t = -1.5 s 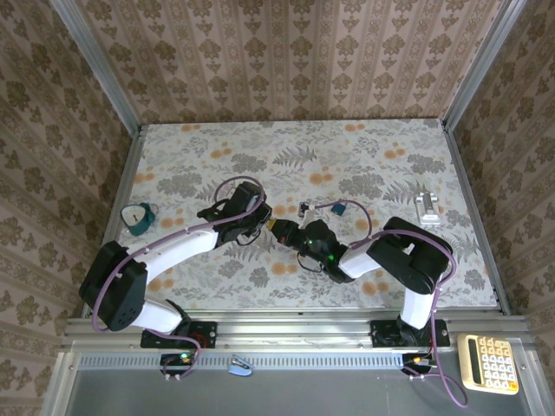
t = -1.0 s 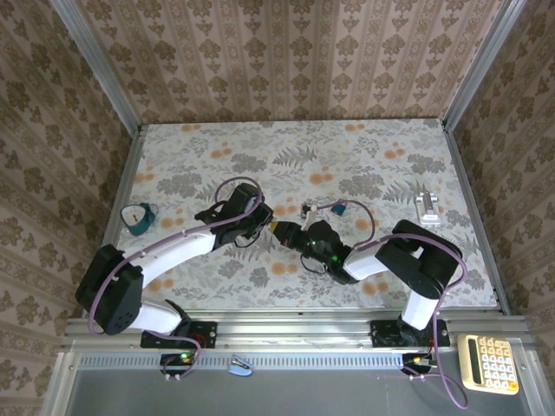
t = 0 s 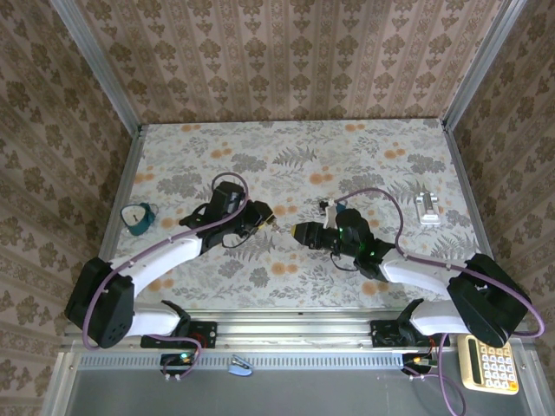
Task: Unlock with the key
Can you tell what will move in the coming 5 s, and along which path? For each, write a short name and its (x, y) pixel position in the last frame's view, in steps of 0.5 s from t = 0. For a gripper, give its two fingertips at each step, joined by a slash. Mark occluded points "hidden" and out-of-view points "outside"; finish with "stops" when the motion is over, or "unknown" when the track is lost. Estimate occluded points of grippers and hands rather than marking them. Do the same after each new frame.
black padlock: (270, 221) (275, 220) (280, 218) (283, 217) (284, 214) (278, 215) (271, 216) (269, 224) stops
small keys on a ring: (276, 227) (279, 226) (283, 224) (286, 222) (288, 219) (282, 221) (276, 223) (275, 229) (276, 232) (277, 232) hidden
robot's left gripper: (266, 218)/(271, 213) (274, 215)/(278, 211) (279, 218)/(283, 213) (282, 214)/(286, 210) (282, 211)/(285, 207) (281, 204)/(283, 201) (269, 209)/(272, 205) (266, 225)/(270, 220) (267, 226)/(271, 221) stops
robot's right gripper: (292, 230)/(297, 230) (286, 227)/(291, 228) (287, 225)/(292, 226) (287, 222)/(291, 222) (288, 219)/(288, 219) (285, 214)/(286, 215) (295, 223)/(301, 223) (292, 228)/(302, 226) (286, 224)/(296, 222) (279, 225)/(287, 223) (274, 224)/(280, 222)

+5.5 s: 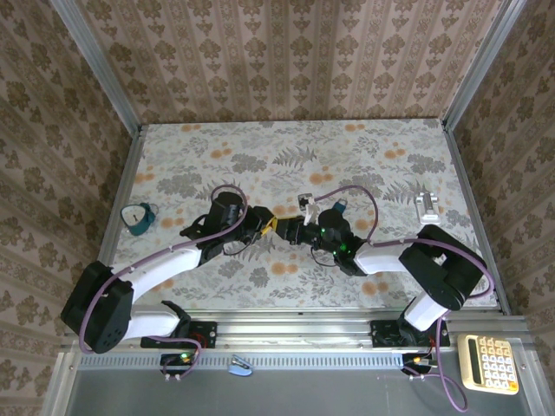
black padlock: (271, 225) (273, 224) (278, 223) (283, 223) (284, 225) (285, 226) (288, 223) (280, 219) (259, 210) (250, 209) (253, 215)
small keys on a ring: hidden hidden hidden (278, 223) (274, 220) (277, 226) (281, 224) (273, 220) (253, 213) (247, 214) (254, 223)
robot's left gripper: (271, 222)/(273, 216) (273, 220)/(275, 215) (266, 218)/(271, 210) (249, 210)/(257, 203) (262, 218)/(272, 212) (267, 222)/(275, 218) (265, 225)/(270, 222) (244, 229)/(252, 224) stops
robot's right gripper: (273, 222)/(277, 221) (274, 223)/(276, 222) (279, 224)/(281, 223) (287, 224)/(288, 223) (284, 232)/(285, 230) (284, 232)/(285, 230) (290, 227)/(291, 226) (284, 227)/(286, 226) (255, 211)/(257, 211) (248, 213)/(250, 213) (251, 216)/(254, 217)

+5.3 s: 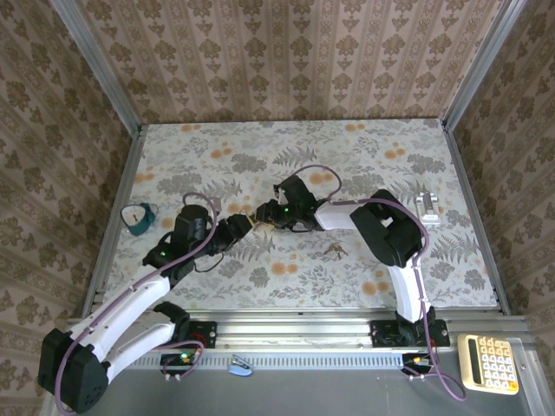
bunch of metal keys: (335, 250) (335, 250) (335, 250) (335, 250) (335, 250) (335, 250) (335, 250) (335, 250) (334, 249) hidden (310, 216)
robot's left gripper: (244, 230)/(252, 223) (243, 235)/(252, 226) (259, 238)/(270, 231) (282, 240)/(294, 236) (284, 239)/(295, 235) (284, 239)/(296, 235) (285, 240)/(297, 236) (286, 239)/(297, 235) (285, 241)/(296, 236) (279, 235)/(289, 231) (273, 216)/(283, 216)
robot's right gripper: (257, 217)/(263, 220) (281, 220)/(289, 221) (324, 222)/(332, 223) (335, 241)/(343, 242) (335, 247)/(342, 247) (332, 248)/(340, 248) (333, 245)/(341, 244) (332, 242)/(339, 242) (333, 240)/(334, 240) (329, 226)/(329, 226) (313, 212)/(314, 212)

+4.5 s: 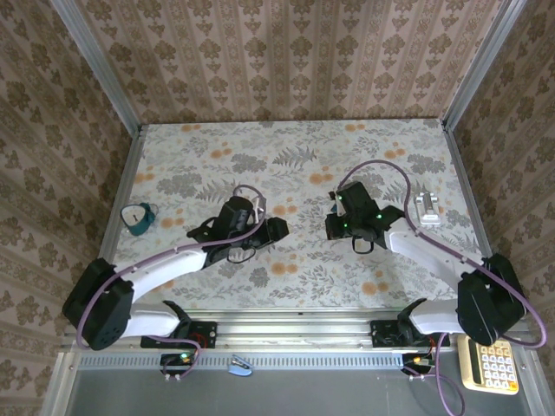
bunch of metal keys: hidden (310, 216) (303, 217) (297, 218) (297, 218) (297, 217) (298, 219) stops
robot's left gripper: (278, 234)/(289, 230) (273, 216)/(283, 216) (275, 207)/(286, 217) (295, 216)/(302, 225) (299, 219)/(302, 224) (299, 220)/(301, 224) (295, 222)/(296, 223) (290, 226)/(291, 226) (293, 227)/(293, 227) stops
robot's right gripper: (328, 226)/(329, 226) (312, 211)/(313, 211) (301, 213)/(301, 213) (298, 216)/(298, 216) (299, 214)/(299, 214) (300, 213)/(301, 212) (301, 212)/(301, 212) (305, 210)/(311, 208) (301, 221)/(306, 220) (298, 220)/(300, 219) (299, 220)/(299, 220)

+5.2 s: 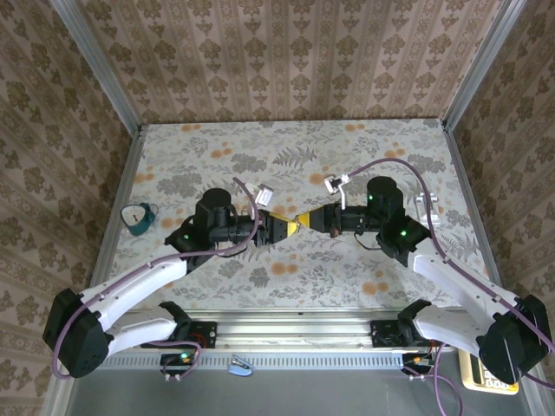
bunch of metal keys: (297, 223) (298, 217) (298, 214) (300, 215) (292, 223) (295, 238) (299, 233) stops
robot's left gripper: (292, 223)/(295, 226) (284, 212)/(288, 216) (290, 211)/(293, 213) (291, 212)/(292, 212) (286, 219)/(286, 219) (285, 238)/(285, 238) (292, 230)/(292, 230) (293, 229)/(293, 229) (294, 230)/(294, 230) (294, 230)/(294, 230) (291, 227)/(291, 227)
robot's right gripper: (300, 218)/(300, 218) (303, 213)/(303, 212) (302, 208)/(302, 208) (303, 207)/(304, 207) (314, 218)/(323, 217) (304, 225)/(312, 225) (301, 225)/(305, 224) (301, 226)/(304, 224) (301, 230)/(302, 229) (300, 231)/(301, 230) (300, 233)/(300, 233)

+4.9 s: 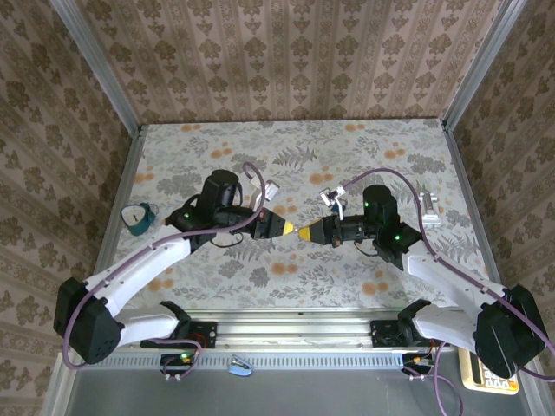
blue padlock: (339, 207) (339, 207) (339, 207) (339, 207) hidden hidden hidden hidden (296, 222) stops
bunch of metal keys: (297, 231) (314, 229) (331, 227) (352, 229) (367, 236) (370, 241) (370, 243) stops
robot's left gripper: (291, 227)/(292, 227) (288, 222)/(292, 224) (269, 214)/(282, 214) (299, 205)/(317, 208) (319, 205)/(338, 211) (328, 201)/(346, 208) (332, 205)/(345, 212) (308, 212)/(318, 216) (291, 218)/(303, 223) stops
robot's right gripper: (299, 233)/(300, 233) (301, 231)/(301, 231) (323, 220)/(323, 220) (356, 231)/(357, 231) (371, 241)/(371, 241) (372, 245)/(373, 246) (373, 248)/(373, 249) (372, 250)/(372, 250) (370, 248)/(371, 248) (370, 249)/(371, 249) (366, 251)/(366, 251)

